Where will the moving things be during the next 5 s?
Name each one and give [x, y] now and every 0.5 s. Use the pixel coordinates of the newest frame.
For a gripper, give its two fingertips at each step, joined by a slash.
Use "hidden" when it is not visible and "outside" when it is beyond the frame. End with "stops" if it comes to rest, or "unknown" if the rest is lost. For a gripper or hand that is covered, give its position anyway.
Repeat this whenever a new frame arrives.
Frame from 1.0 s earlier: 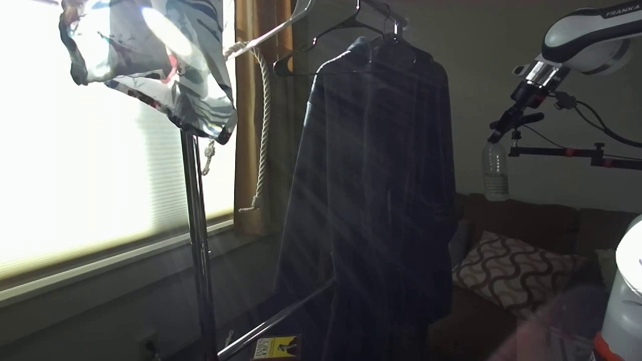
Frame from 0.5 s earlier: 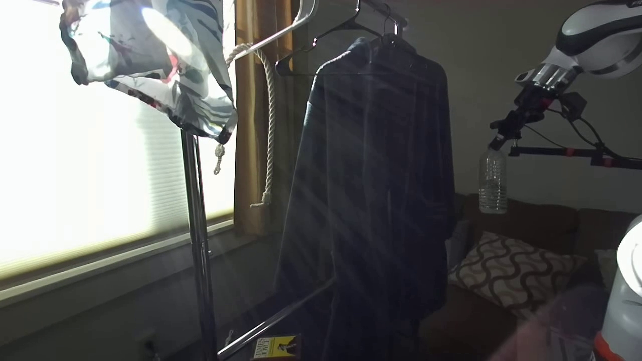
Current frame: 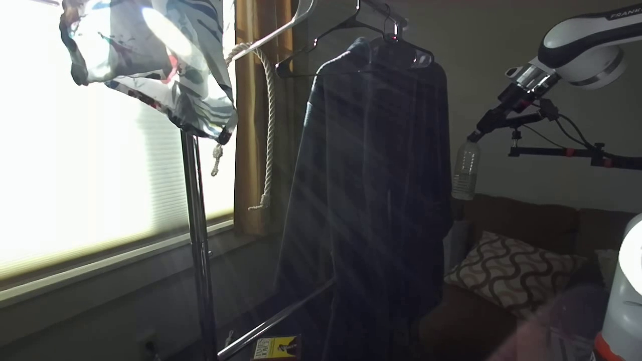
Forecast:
clear plastic bottle: [465, 167] [438, 168] [421, 168] [416, 172] [415, 167] [414, 163] [414, 165] [416, 170] [420, 170] [422, 176] [424, 180]
metal clothes rack: [286, 180] [286, 180] [286, 180] [286, 180] [286, 180] [284, 180] [278, 179] stops
patterned shorts: [156, 61] [156, 61] [156, 61] [156, 61] [156, 61] [153, 61] [142, 60] [130, 59] [132, 59] stops
white rope: [250, 114] [253, 114] [250, 114] [249, 114] [250, 114] [243, 112] [248, 113] [230, 113] [242, 113] stops
gripper: [471, 142]/[468, 142] [443, 143]/[439, 144] [426, 147]/[422, 148] [418, 154]/[413, 156] [415, 151]/[410, 152] [415, 148]/[411, 148] [417, 152]/[412, 150] [418, 158]/[414, 156] [429, 154]/[423, 151] [442, 152]/[437, 148] [438, 170]/[432, 166]

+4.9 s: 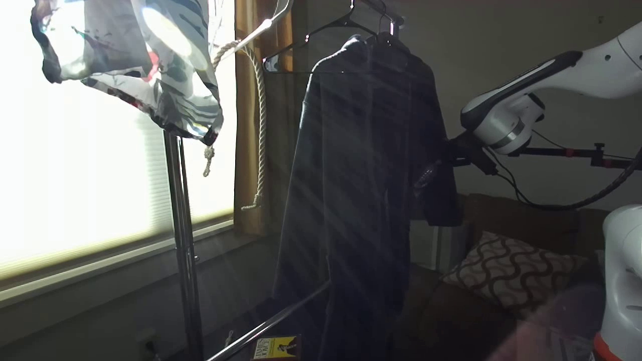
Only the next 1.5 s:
clear plastic bottle: [424, 180] [422, 179] [422, 187] [421, 196]
gripper: [439, 166]/[434, 161] [432, 166]/[426, 164] [429, 177]/[422, 176] [430, 190]/[420, 191]

